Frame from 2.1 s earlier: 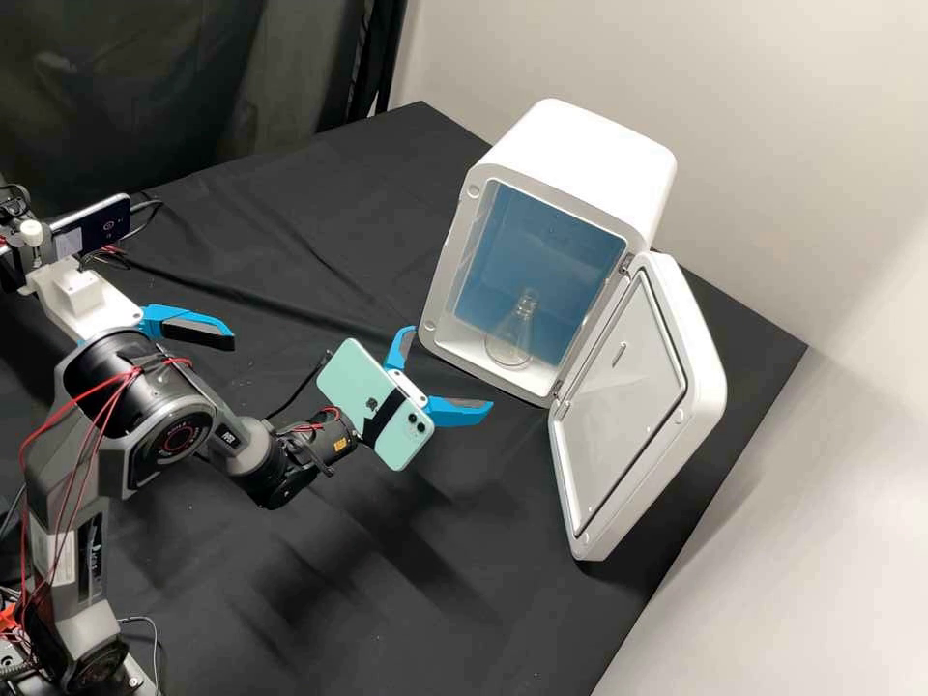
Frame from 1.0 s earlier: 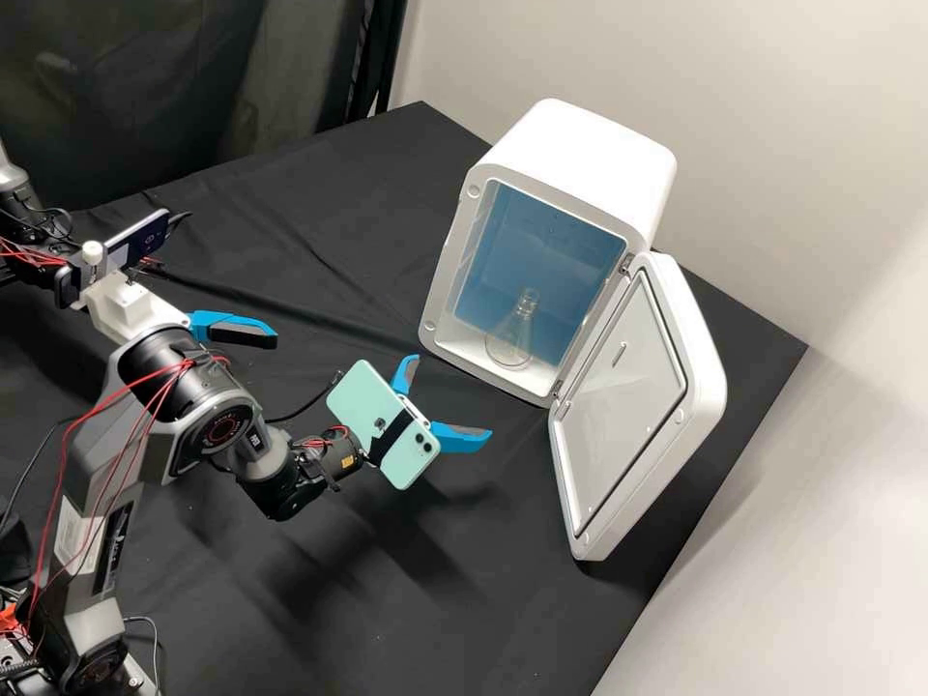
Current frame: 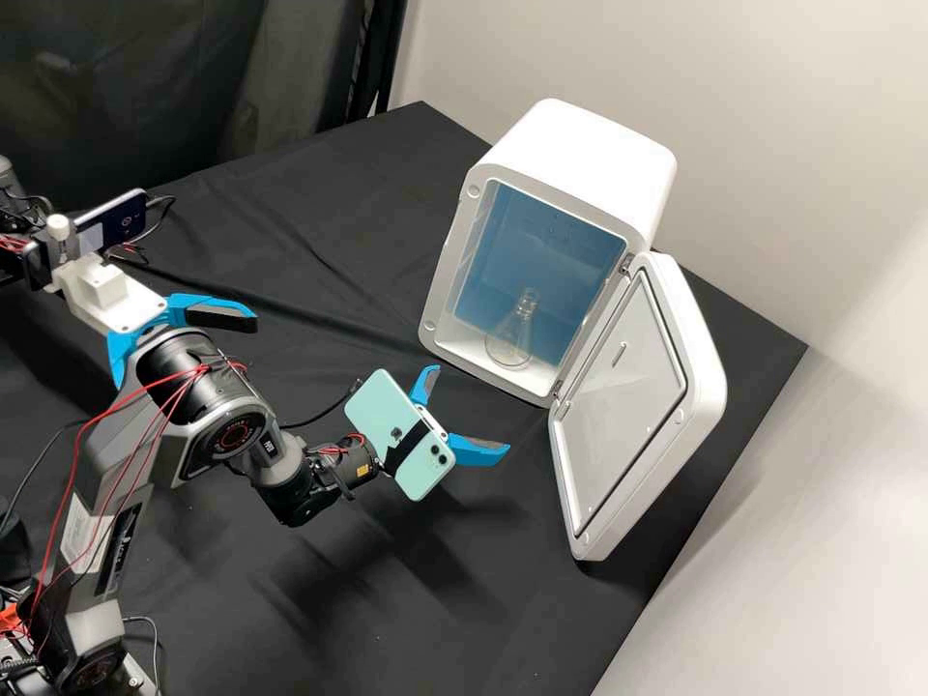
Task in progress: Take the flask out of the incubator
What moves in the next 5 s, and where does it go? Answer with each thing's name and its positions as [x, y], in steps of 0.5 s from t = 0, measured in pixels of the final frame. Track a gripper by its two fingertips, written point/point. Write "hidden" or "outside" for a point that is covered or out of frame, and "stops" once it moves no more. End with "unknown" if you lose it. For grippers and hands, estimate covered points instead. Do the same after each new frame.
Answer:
left gripper: [255, 323]/[133, 399] [254, 312]/[138, 388] [279, 316]/[188, 388] [291, 337]/[218, 402] [302, 333]/[238, 401] [318, 313]/[263, 390] [333, 296]/[291, 373] [335, 293]/[297, 369] stops
right gripper: [438, 367]/[510, 447] [437, 367]/[510, 447] [436, 366]/[508, 445] [434, 364]/[507, 443] [432, 361]/[505, 439] [430, 356]/[503, 433] [428, 355]/[502, 432] [431, 338]/[507, 411] [434, 320]/[513, 389] [445, 320]/[523, 388] [455, 319]/[532, 387]

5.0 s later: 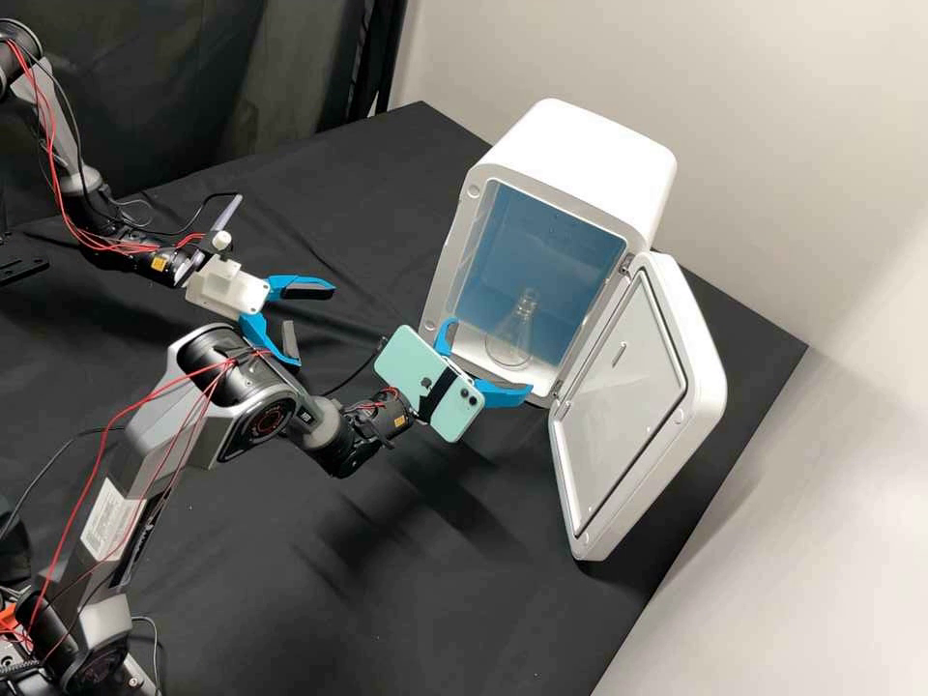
right gripper: [455, 319]/[532, 387] [455, 319]/[532, 387] [440, 302]/[521, 360] [427, 308]/[506, 363] [441, 311]/[525, 366] [452, 316]/[536, 373] [473, 325]/[553, 391] [475, 297]/[558, 370] [472, 300]/[554, 369] stops

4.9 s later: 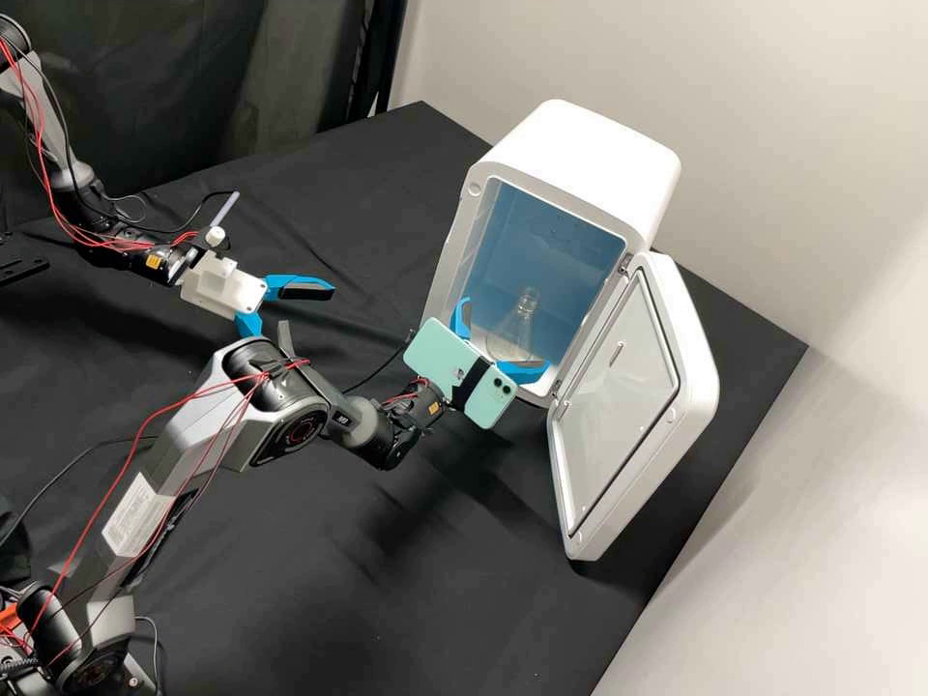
right gripper: [468, 299]/[550, 364] [470, 308]/[551, 372] [477, 322]/[557, 387] [483, 316]/[562, 381] [474, 313]/[555, 373] [480, 307]/[559, 363] [487, 299]/[565, 356] [483, 288]/[562, 349] [489, 280]/[567, 339] [489, 283]/[567, 341] [488, 288]/[566, 346]

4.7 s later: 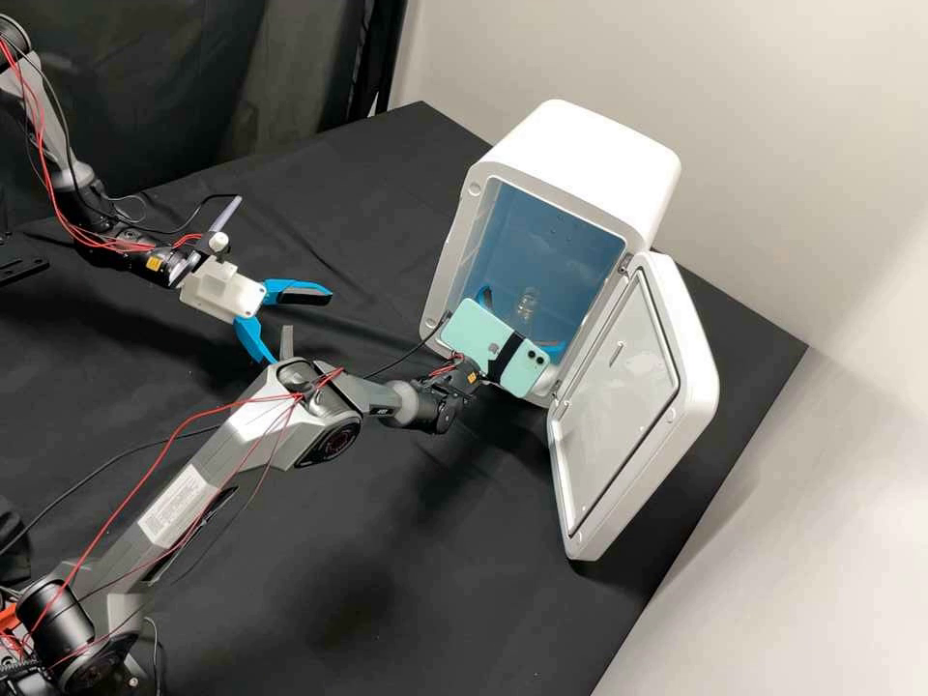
right gripper: [487, 287]/[566, 345] [488, 289]/[566, 347] [488, 291]/[566, 348] [489, 293]/[566, 349] [489, 293]/[565, 349] [493, 296]/[561, 345] [501, 301]/[553, 340] [506, 303]/[551, 336] stops

